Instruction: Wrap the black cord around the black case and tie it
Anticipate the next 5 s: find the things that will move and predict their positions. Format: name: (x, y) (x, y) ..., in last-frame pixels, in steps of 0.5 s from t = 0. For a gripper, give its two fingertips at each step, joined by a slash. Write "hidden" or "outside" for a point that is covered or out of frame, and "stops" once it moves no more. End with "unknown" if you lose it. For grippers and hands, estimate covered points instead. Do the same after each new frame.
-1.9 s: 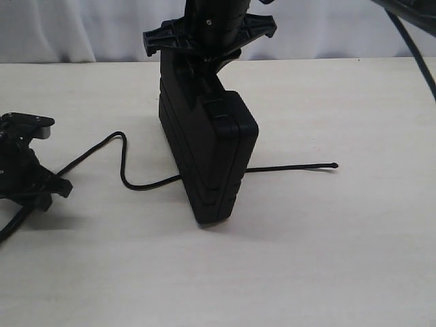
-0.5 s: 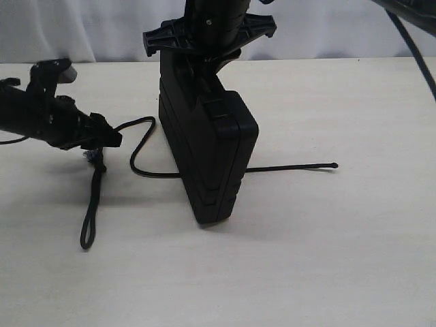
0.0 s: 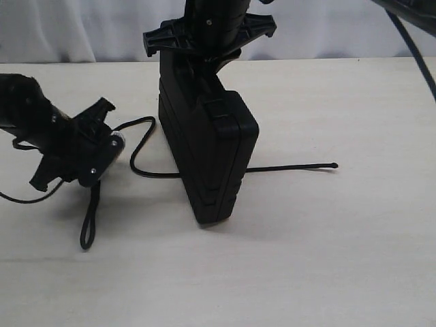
black cord: (172, 172) (182, 169) (190, 156) (191, 136) (194, 135) (196, 135) (197, 131) (197, 134) (197, 136) (205, 138) (210, 138)
robot's left gripper: (110, 147)/(88, 173) (111, 165)/(108, 170) (103, 131)/(103, 137) (96, 80)/(98, 85) (122, 84)/(124, 90) (105, 55)/(107, 62) (114, 36)/(117, 42) (102, 56)/(104, 62) (87, 53)/(91, 59) (123, 69)/(126, 74) (126, 63)/(129, 69)

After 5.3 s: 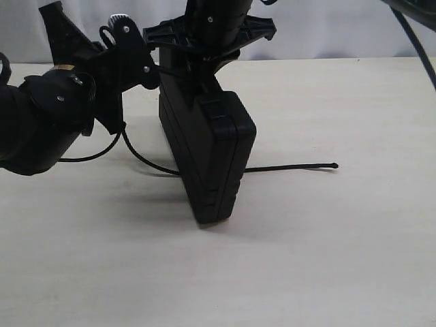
black case: (204, 139) (199, 141) (193, 144) (193, 144) (193, 144) (189, 143) (182, 143) stops
black cord: (208, 135) (210, 138) (213, 141) (216, 142) (213, 143) (208, 142) (202, 142) (193, 140) (186, 140) (187, 141) (194, 140)
robot's left gripper: (104, 53)/(107, 59) (116, 80)/(118, 86) (139, 80)/(141, 86) (152, 81)/(153, 87) (143, 67)/(158, 111) (116, 64)/(133, 107) (107, 54)/(126, 98) (90, 27)/(118, 75) (30, 56)/(71, 89) (87, 110)/(90, 119) (103, 107)/(105, 116)
robot's right gripper: (189, 76)/(206, 74) (179, 80)/(196, 79) (168, 83)/(185, 83) (167, 83)/(185, 83) (168, 83)/(185, 83) (165, 83)/(182, 83) (160, 81)/(177, 82) (162, 83)/(179, 83) (163, 83)/(180, 83) stops

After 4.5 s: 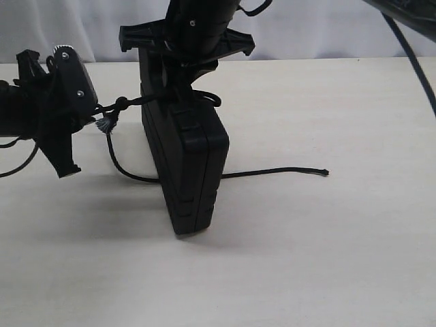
black cord: (187, 141) (194, 140) (201, 140) (201, 139) (199, 139) (198, 139) (198, 139) (199, 140) (202, 143) (205, 145) (206, 144)
robot's left gripper: (87, 110)/(90, 119) (103, 107)/(105, 116) (121, 102)/(124, 110) (143, 89)/(147, 97) (106, 92)/(108, 101) (101, 95)/(104, 106) (110, 81)/(114, 113) (123, 84)/(125, 109) (139, 108)/(139, 109) (159, 98)/(159, 99) (150, 71)/(158, 103)

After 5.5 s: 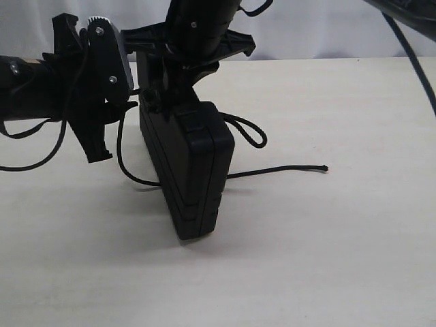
black case: (185, 149) (183, 148) (181, 148) (153, 151) (125, 158) (117, 167) (110, 185) (120, 213) stops
black cord: (206, 144) (206, 144) (205, 144) (186, 150) (168, 157) (160, 160) (152, 171) (162, 191) stops
robot's left gripper: (128, 77)/(134, 104) (149, 104)/(149, 104) (131, 47)/(144, 78) outside outside outside outside outside outside outside (139, 81)/(139, 81)
robot's right gripper: (166, 86)/(183, 86) (166, 86)/(183, 85) (165, 85)/(182, 86) (113, 78)/(132, 80) (128, 88)/(145, 85) (79, 107)/(97, 101) (33, 136)/(53, 128) (45, 220)/(69, 207) (67, 152)/(108, 139) (229, 109)/(259, 103) (273, 149)/(295, 140)

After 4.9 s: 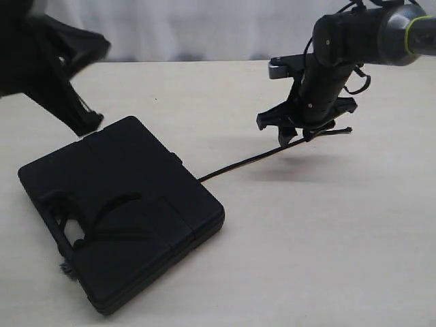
black case: (120, 213) (120, 213) (120, 213) (120, 213) (120, 213) (120, 213) (120, 213) (122, 198) (124, 180) (125, 166) (125, 166)
black cord: (162, 191) (162, 191) (162, 191) (161, 185) (171, 187) (173, 187) (173, 187) (176, 182) (180, 176) (183, 170) (183, 170)
robot's left gripper: (110, 49)/(110, 49) (119, 160)/(119, 160) (106, 182)/(112, 214) (127, 155)/(127, 156) (137, 121)/(146, 150) (113, 202)/(114, 203) (143, 322)/(143, 322) (100, 286)/(100, 286) (102, 233)/(102, 233) (198, 227)/(198, 227) (129, 153)/(129, 153)
robot's right gripper: (279, 145)/(303, 139) (244, 138)/(265, 129) (245, 152)/(266, 144) (245, 152)/(265, 144) (244, 157)/(265, 149) (245, 153)/(266, 145) (244, 154)/(264, 146) (244, 155)/(265, 148) (245, 158)/(266, 150) (245, 158)/(265, 151) (268, 163)/(291, 160)

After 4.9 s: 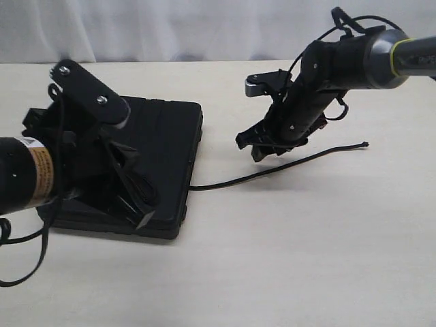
black cord: (183, 170) (183, 170) (187, 173) (184, 171) (182, 170) (172, 167) (161, 166) stops
robot's left gripper: (135, 160)/(135, 160) (127, 154)/(127, 154) (115, 156)/(115, 156) (115, 156)/(115, 156) (115, 156)/(115, 156) (115, 156)/(115, 156) (115, 153)/(115, 153) (160, 86)/(160, 86) (130, 7)/(130, 7) (83, 43)/(83, 43) outside
robot's right gripper: (255, 159)/(278, 154) (291, 148)/(313, 156) (312, 130)/(337, 140) (334, 148)/(353, 168) (318, 151)/(334, 164) (274, 138)/(281, 140) (252, 144)/(254, 144) (252, 144)/(254, 144) (251, 143)/(253, 142) (246, 144)/(249, 143) (246, 144)/(249, 144)

